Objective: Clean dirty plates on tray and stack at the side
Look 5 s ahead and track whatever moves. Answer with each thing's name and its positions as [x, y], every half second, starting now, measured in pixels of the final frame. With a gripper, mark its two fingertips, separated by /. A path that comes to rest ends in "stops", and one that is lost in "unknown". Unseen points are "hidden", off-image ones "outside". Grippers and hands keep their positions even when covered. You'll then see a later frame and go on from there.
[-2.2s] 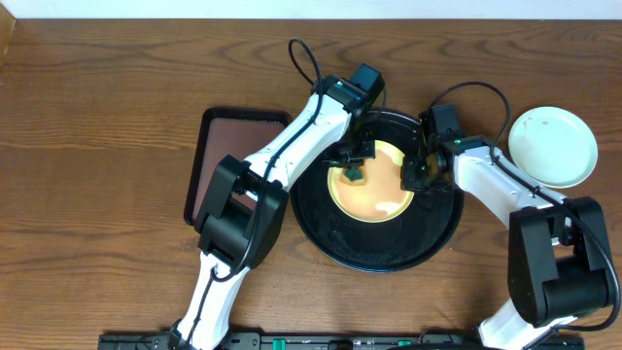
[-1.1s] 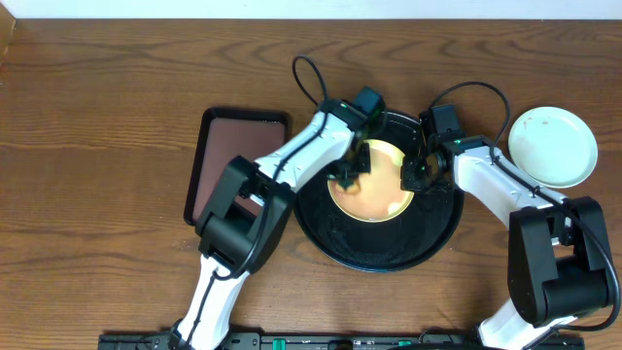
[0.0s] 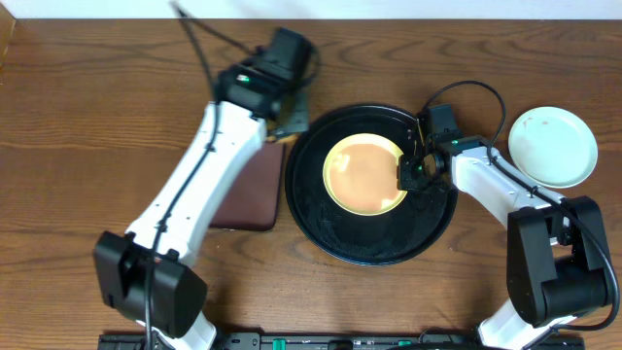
yellow plate: [365, 174] [363, 176] [350, 167] [308, 134] [264, 130] [250, 123] [251, 116] [253, 109] [253, 109] [253, 118] [251, 126]
green and yellow sponge: [285, 131] [241, 175] [239, 180] stops
robot's left gripper: [271, 123]/[273, 123] [234, 175]/[240, 174] [186, 170]/[222, 151] [147, 183]/[187, 155] stops
robot's right gripper: [407, 181]/[407, 181] [402, 176]/[402, 176] [397, 166]/[397, 166] [338, 113]/[338, 113] [296, 105]/[296, 105] [281, 97]/[281, 97] [275, 88]/[275, 88] [273, 85]/[273, 85] [273, 85]/[273, 85] [265, 98]/[265, 98] [264, 99]/[264, 99]

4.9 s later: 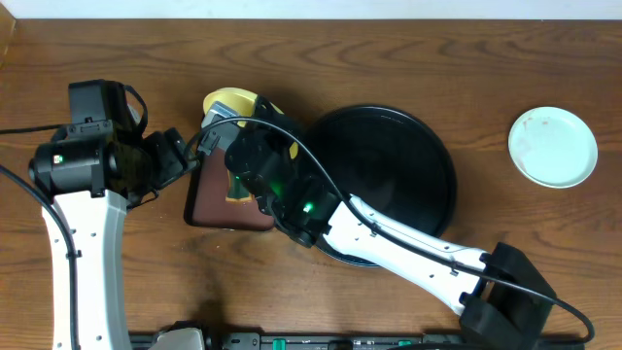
yellow plate: [251, 127] [253, 122] [273, 151] [463, 84] [557, 139] [554, 146] stops
robot's right gripper: [263, 100]/[263, 100] [268, 96]/[268, 96] [299, 120]/[299, 120] [515, 96]/[515, 96] [594, 168]/[594, 168] [617, 107]/outside [484, 118]/[533, 112] [465, 197]/[517, 193] [464, 211]/[526, 197] [444, 217]/[498, 206] [441, 205]/[493, 194]

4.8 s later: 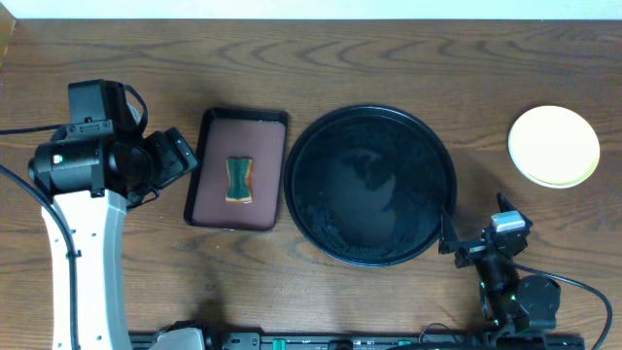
robot's left gripper: [148, 185]/[189, 157] [148, 185]/[189, 157] [149, 185]/[190, 157] [151, 143]/[198, 128] [155, 183]/[202, 178] [173, 195]/[217, 191] [179, 202]/[221, 197] stops

